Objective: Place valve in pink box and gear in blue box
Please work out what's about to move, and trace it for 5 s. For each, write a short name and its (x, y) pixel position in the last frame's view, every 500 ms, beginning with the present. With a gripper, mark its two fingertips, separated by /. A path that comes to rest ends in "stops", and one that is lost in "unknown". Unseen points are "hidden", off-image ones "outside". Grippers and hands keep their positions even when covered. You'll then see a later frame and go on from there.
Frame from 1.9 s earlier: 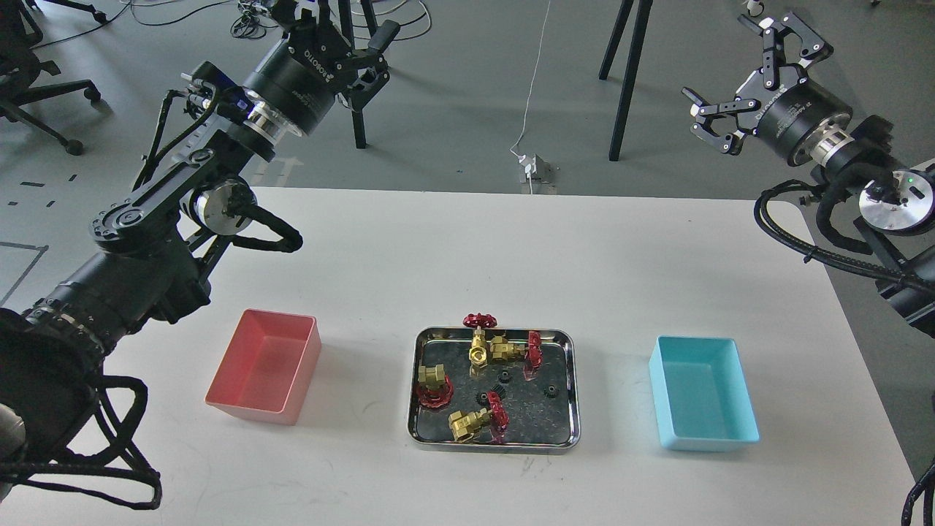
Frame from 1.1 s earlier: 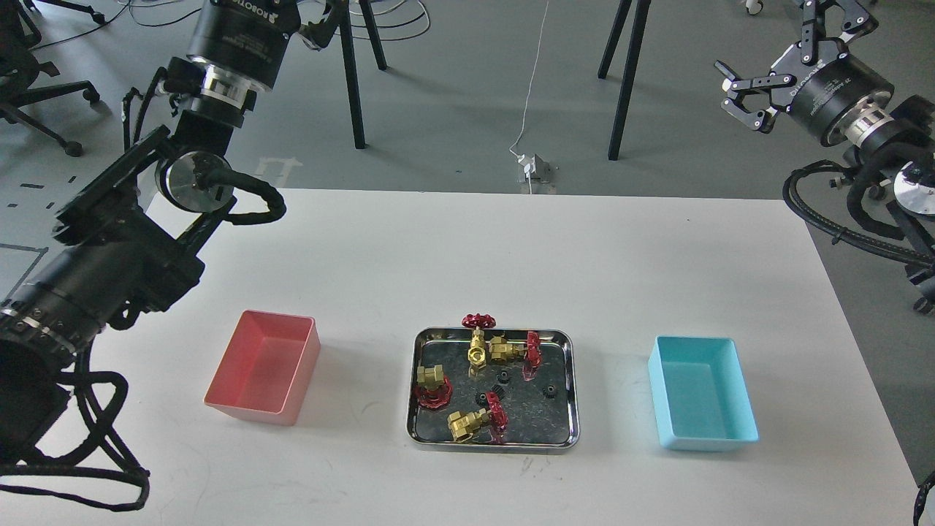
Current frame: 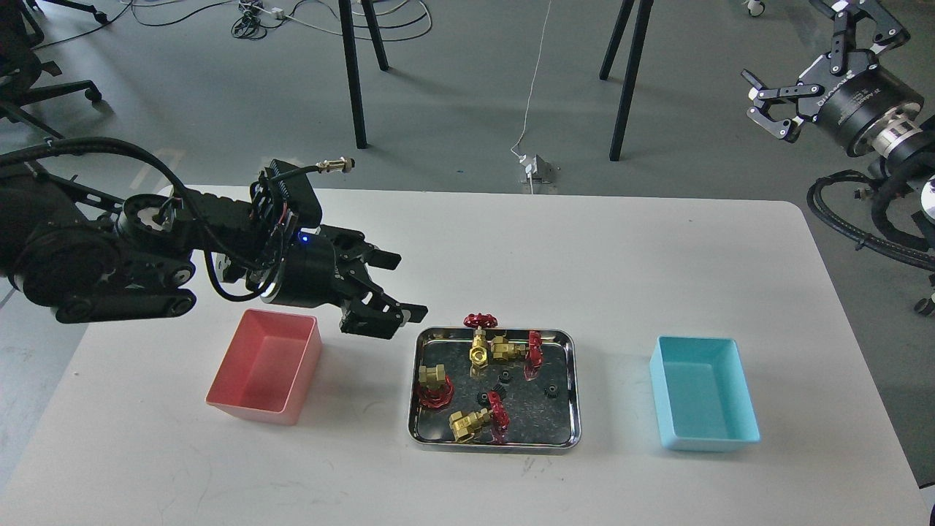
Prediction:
brass valve with red handwheel: (434, 387) (434, 387) (434, 387) (434, 387) (436, 390) (437, 389) (424, 331) (317, 284) (275, 322) (282, 338) (289, 340)
robot's left gripper: (413, 312)/(386, 268) (430, 372)/(406, 327) (432, 390)/(410, 347) (430, 391)/(415, 359) (437, 387)/(430, 371) (437, 378)/(435, 372) (424, 329)/(421, 323) (317, 243)/(313, 237) (251, 319)/(246, 314) (285, 325)/(281, 319) (278, 331)/(274, 325)
robot's right gripper: (810, 2)/(746, 69) outside/(689, 38) outside/(693, 55) outside/(693, 65) outside/(697, 68) (756, 1)/(700, 70) outside/(701, 62) outside outside outside outside

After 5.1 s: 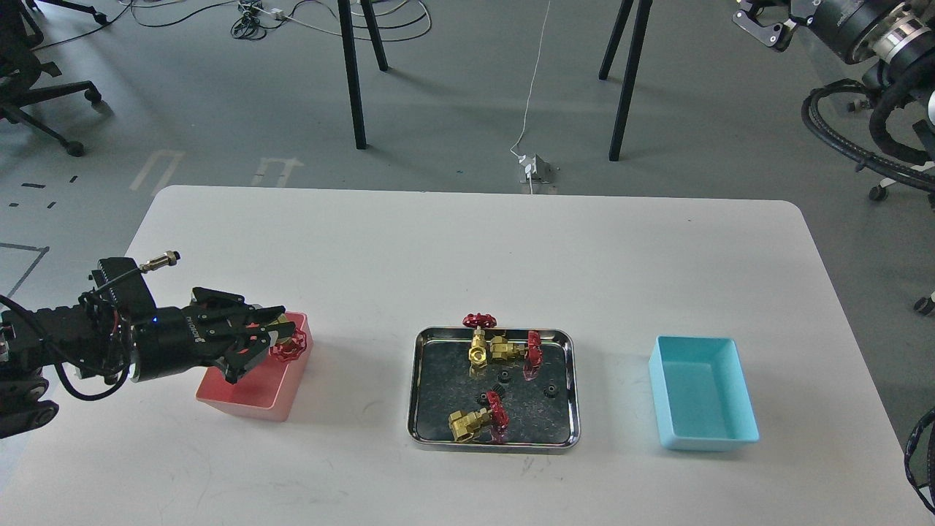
brass valve with red handwheel: (285, 339) (264, 335) (275, 346) (270, 366) stops
robot's left gripper: (278, 328)/(275, 322) (257, 320)/(253, 315) (272, 344)/(257, 326) (287, 272)/(254, 245) outside/(298, 13) outside/(404, 2) outside/(411, 21) outside/(420, 27) outside/(418, 36) outside/(419, 39) outside/(423, 41)
robot's right gripper: outside outside outside outside (630, 78)/(663, 124) (596, 331)/(642, 300) (549, 388)/(563, 366) (534, 396)/(548, 374) (536, 400)/(550, 379) (536, 402)/(551, 381) (543, 398)/(548, 391)

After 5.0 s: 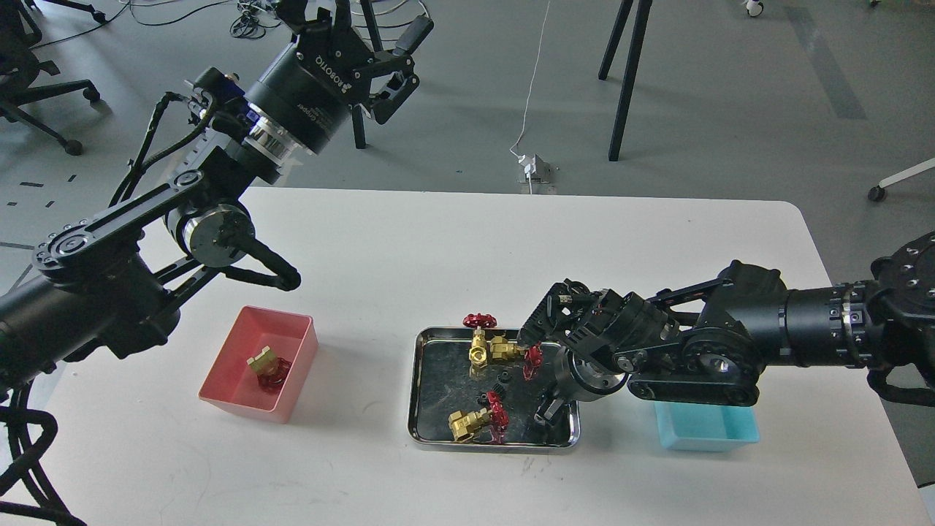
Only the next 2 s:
small black gear: hidden (542, 378) (718, 339) (685, 378) (665, 371)
robot's left gripper: outside/(423, 41) outside/(424, 40) outside/(435, 41) outside/(446, 49) outside
robot's right gripper: (544, 397)/(548, 391) (542, 362)/(542, 362) (716, 332)/(718, 331) (683, 349)/(738, 332) outside/(743, 20)

